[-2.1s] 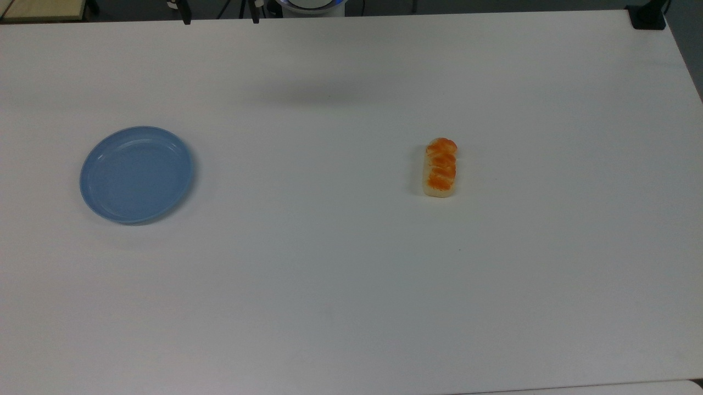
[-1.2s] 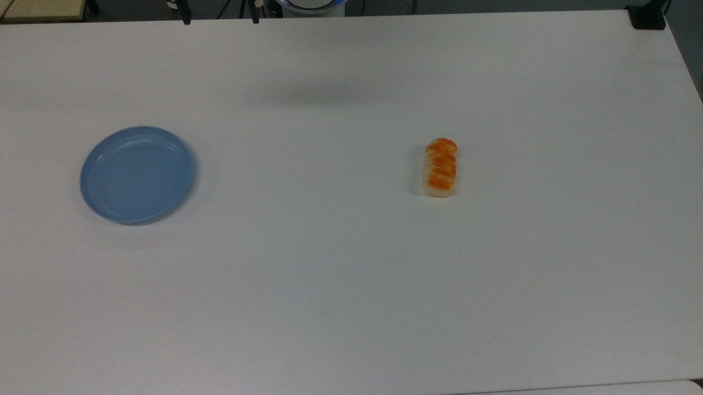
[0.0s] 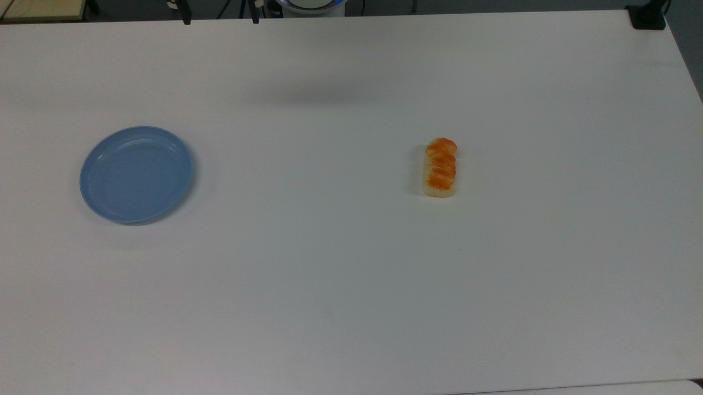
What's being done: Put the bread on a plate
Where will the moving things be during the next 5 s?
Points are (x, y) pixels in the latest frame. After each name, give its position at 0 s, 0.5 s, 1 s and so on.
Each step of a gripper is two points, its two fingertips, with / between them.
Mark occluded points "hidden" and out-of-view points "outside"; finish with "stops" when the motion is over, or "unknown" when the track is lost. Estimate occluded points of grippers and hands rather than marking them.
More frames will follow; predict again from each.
bread loaf with orange crust: (440, 168) (440, 168) (440, 168) (440, 168) (440, 168) (440, 168) (440, 168) (440, 168) (438, 169) (428, 173) (344, 163)
black two-finger gripper: (187, 23)/(256, 22) (201, 30)/(268, 29) (239, 48)/(303, 39) (321, 77)/(382, 72) (368, 117)/(426, 122) (396, 135)/(448, 143) (405, 147)/(454, 155) (409, 157)/(456, 164) (422, 162)/(447, 165) (419, 167)/(434, 168) (337, 156)/(353, 161)

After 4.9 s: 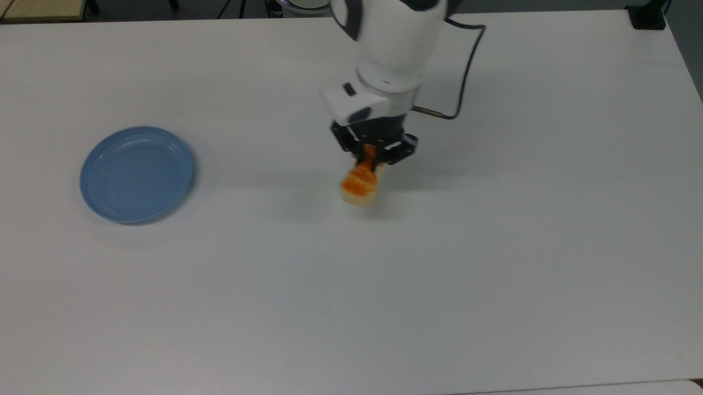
bread loaf with orange crust: (365, 172) (246, 117) (137, 108) (120, 150) (136, 166) (143, 172) stops
black two-finger gripper: (357, 166)/(373, 170) (240, 109)/(257, 115) (130, 95)/(149, 102) (114, 138)/(130, 144) (131, 157)/(144, 163) (130, 160)/(152, 169) (115, 152)/(161, 171) (87, 93)/(139, 116) (88, 4)/(145, 25) (132, 0)/(194, 26) (164, 10)/(230, 21)

